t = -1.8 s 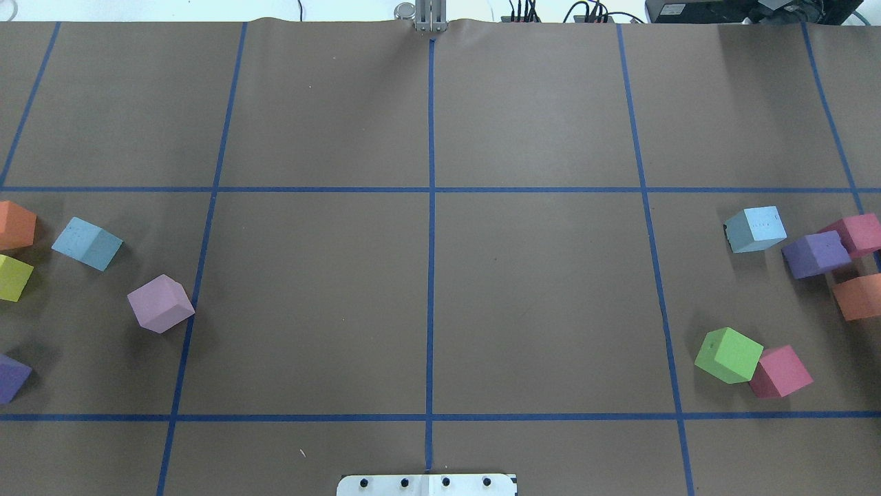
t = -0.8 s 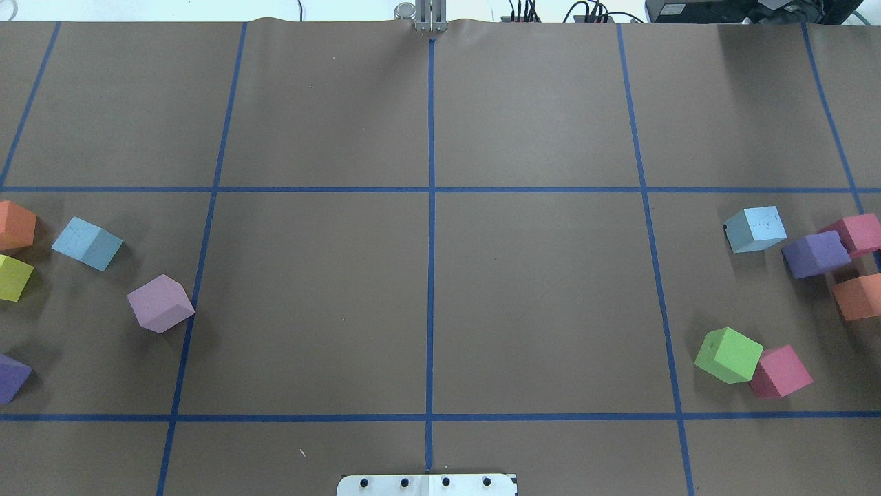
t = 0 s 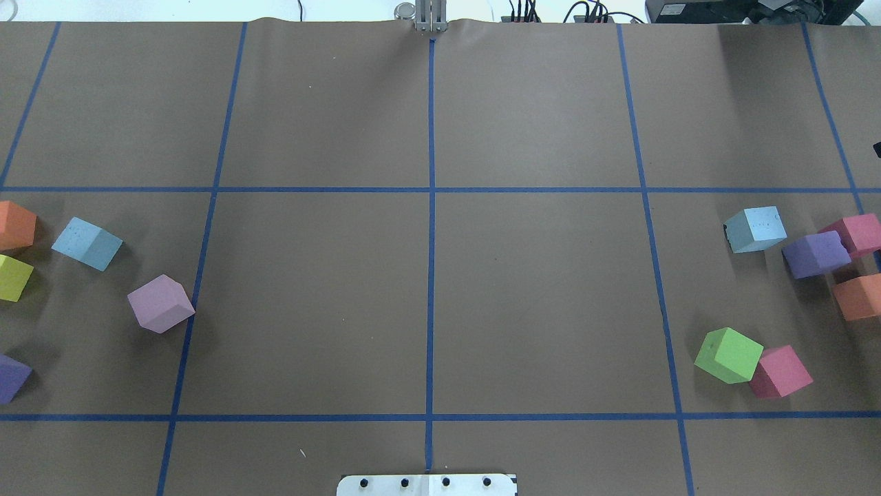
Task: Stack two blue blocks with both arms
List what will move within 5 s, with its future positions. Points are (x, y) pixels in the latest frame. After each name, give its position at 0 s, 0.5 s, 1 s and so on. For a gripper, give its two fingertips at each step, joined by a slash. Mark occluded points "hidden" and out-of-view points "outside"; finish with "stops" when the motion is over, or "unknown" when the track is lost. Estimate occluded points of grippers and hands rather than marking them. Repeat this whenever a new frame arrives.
light blue block: (754, 229) (754, 229) (754, 229) (754, 229) (754, 229) (754, 229) (751, 229) (749, 230) (723, 217) (667, 188) (533, 222)
robot's right gripper: (879, 151)/outside (873, 160)/outside (858, 156)/outside (773, 180)/(825, 171) (740, 211)/(791, 203) (740, 223)/(789, 214) (739, 226)/(787, 216) (732, 233)/(775, 224) (736, 223)/(764, 217) (662, 184)/(691, 179) (512, 213)/(542, 213)

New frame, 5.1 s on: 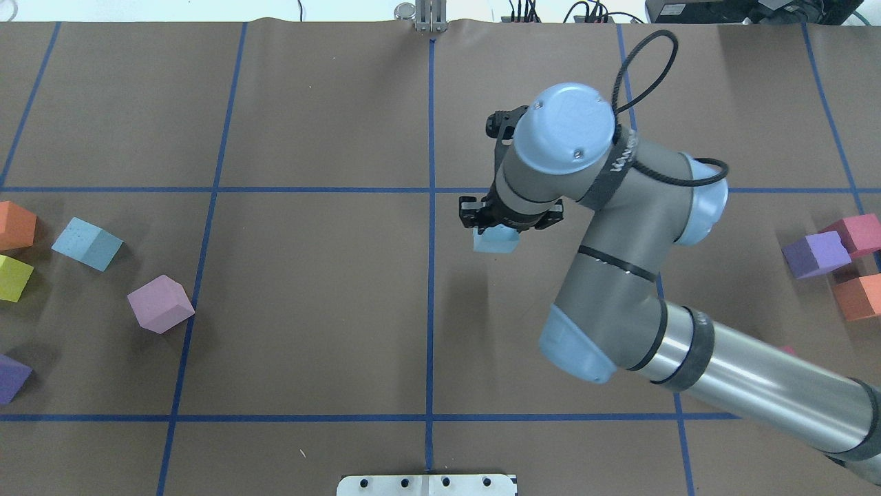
light blue block: (496, 233) (457, 264) (443, 275) (439, 266) (438, 254) (432, 257) stops
robot's right gripper: (484, 227)/(515, 228) (434, 269)/(464, 270) (428, 273)/(459, 273) (423, 261)/(452, 261) (423, 252)/(452, 251) (418, 255)/(447, 254) (418, 258)/(447, 256) (411, 260)/(442, 259) (393, 250)/(446, 249) (453, 193)/(511, 191) (642, 142)/(701, 132)

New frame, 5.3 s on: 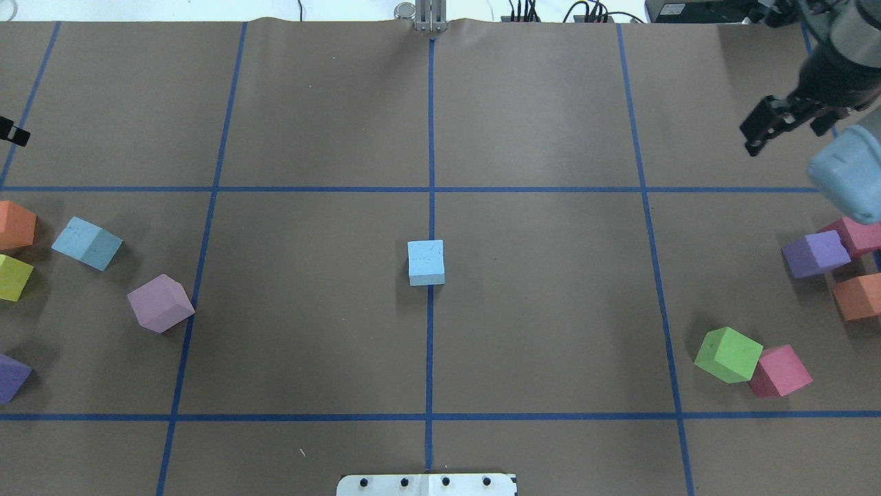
light blue block: (87, 244) (87, 244) (87, 244) (87, 244) (87, 244) (88, 244) (101, 247) (149, 228) (209, 217) (321, 244) (405, 262)
robot's left gripper: outside/(25, 141) outside/(39, 172) (25, 192)/(66, 217) (42, 216)/(82, 241) (56, 224)/(94, 248) (70, 230)/(108, 250) (93, 241)/(118, 252) (111, 226)/(135, 236) (208, 212)/(239, 212) (338, 262)/(372, 259) (391, 257)/(423, 256)
robot's right gripper: (748, 150)/(810, 132) outside outside outside outside outside stops

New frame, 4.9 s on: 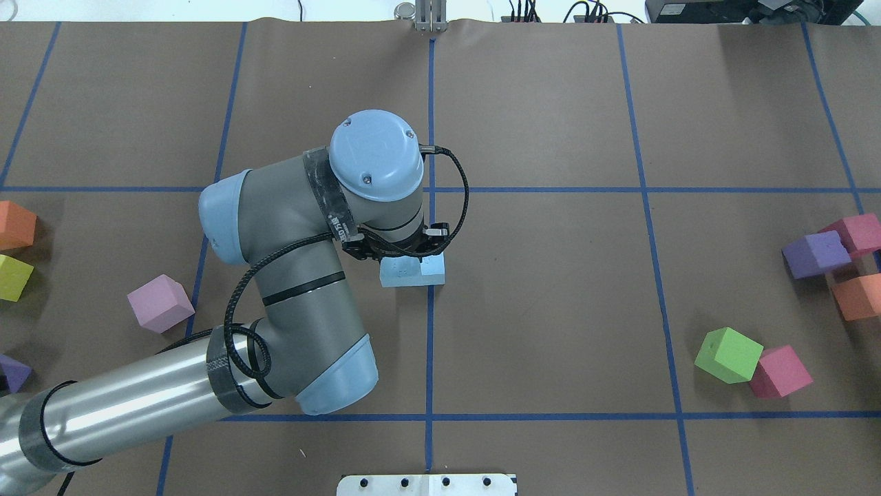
light blue block: (401, 263) (417, 258) (426, 257) stops
robot's left gripper: (383, 260)/(416, 258) (403, 254)/(435, 254) (413, 252)/(444, 252) (412, 256)/(444, 255) (410, 252)/(441, 251) (409, 250)/(440, 249) (407, 250)/(443, 249) (400, 244)/(455, 243) (362, 211)/(423, 209) (182, 140)/(240, 156) outside

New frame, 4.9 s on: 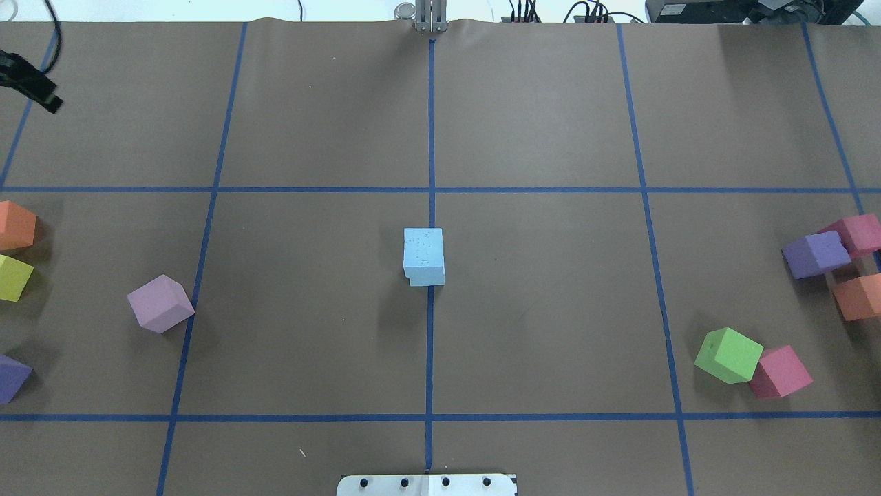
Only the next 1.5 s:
robot's left gripper: (2, 84)/(57, 108) outside outside outside

